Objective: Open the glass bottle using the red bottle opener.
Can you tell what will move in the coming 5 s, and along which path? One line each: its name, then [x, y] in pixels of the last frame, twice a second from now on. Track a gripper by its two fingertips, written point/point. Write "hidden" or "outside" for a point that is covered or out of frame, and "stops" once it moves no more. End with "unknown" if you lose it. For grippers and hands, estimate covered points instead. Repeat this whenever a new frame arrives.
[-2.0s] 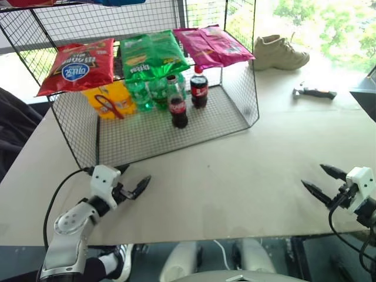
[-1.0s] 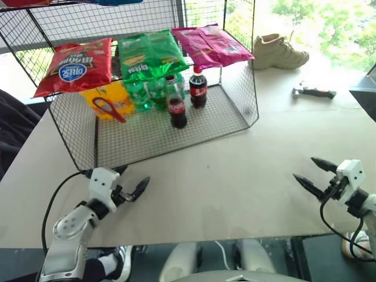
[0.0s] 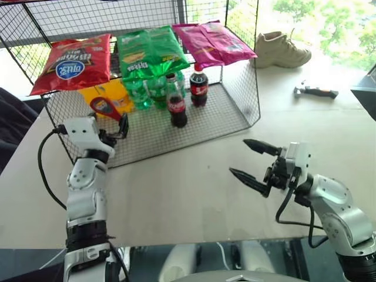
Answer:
red bottle opener: [106, 109] [104, 108] [100, 107] [106, 107] [119, 109] [175, 118] [207, 124] [213, 126] [213, 128] [215, 129] [234, 121]
left gripper: [94, 113]/[125, 113] [92, 101]/[116, 100] [85, 97]/[111, 97] [93, 96]/[118, 99] [108, 98]/[132, 103] [169, 106]/[187, 112] [202, 112]/[218, 117] [207, 114]/[223, 118] [208, 116]/[223, 120] [206, 115]/[225, 122] [191, 110]/[213, 117]
right gripper: [229, 168]/[243, 140] [226, 167]/[241, 139] [226, 163]/[241, 137] [226, 163]/[242, 137] [226, 162]/[242, 137] [222, 160]/[240, 136] [215, 157]/[234, 137] [205, 149]/[227, 134] [211, 144]/[221, 138] [215, 143]/[220, 139] [233, 135]/[238, 132]

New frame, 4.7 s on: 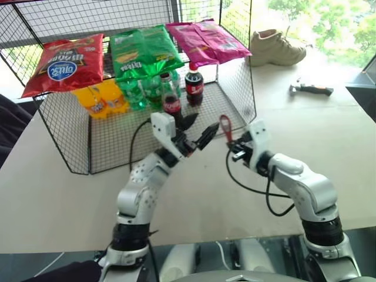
red bottle opener: [227, 130] [239, 115] [251, 100] [258, 89] [262, 88] [266, 87] [269, 86] [268, 85] [268, 86] [266, 87] [261, 88]
glass cola bottle: [172, 103] [171, 103] [171, 103] [170, 103] [188, 116] [205, 129] [219, 139] stops
metal bottle cap: [165, 75] [164, 75] [163, 75] [163, 75] [184, 90] [204, 105] [221, 115] [225, 112] [225, 113] [221, 115] [221, 115]
left gripper: [198, 113]/[220, 122] [187, 107]/[208, 114] [175, 102]/[197, 106] [166, 98]/[187, 100] [185, 106]/[206, 116] [203, 114]/[224, 132] [218, 118]/[239, 142] [223, 109]/[242, 133] [229, 108]/[243, 133] [229, 110]/[241, 133] [231, 113]/[241, 128]
right gripper: [227, 144]/[231, 141] [238, 128]/[243, 126] [249, 113]/[254, 110] [254, 103]/[261, 100] [258, 101]/[265, 99] [262, 99]/[268, 97] [265, 98]/[271, 96] [264, 98]/[271, 96] [264, 98]/[270, 96] [262, 99]/[268, 97] [259, 99]/[265, 97]

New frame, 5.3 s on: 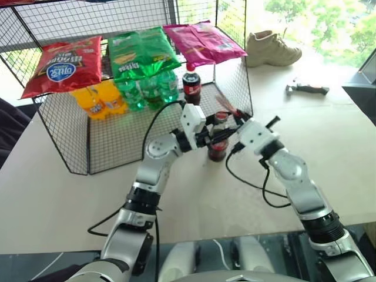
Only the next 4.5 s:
red bottle opener: [229, 106] [230, 118] [228, 117] [229, 115] [230, 113] [239, 105] [253, 93] [256, 96] [261, 118] [248, 138]
metal bottle cap: [222, 115] [221, 116] [221, 116] [222, 116] [223, 116] hidden hidden [201, 180] [205, 175] [208, 177]
left gripper: [231, 113]/[240, 127] [229, 114]/[239, 126] [227, 113]/[238, 125] [227, 113]/[239, 125] [228, 113]/[241, 125] [226, 114]/[240, 128] [224, 115]/[237, 133] [217, 119]/[235, 140] [210, 133]/[219, 161] [181, 133]/[198, 155]
right gripper: [233, 114]/[238, 110] [236, 121]/[240, 117] [234, 119]/[238, 114] [238, 113]/[239, 108] [241, 106]/[240, 101] [249, 101]/[250, 95] [259, 96]/[263, 90] [261, 100]/[265, 95] [260, 127]/[266, 124] [259, 158]/[276, 148]

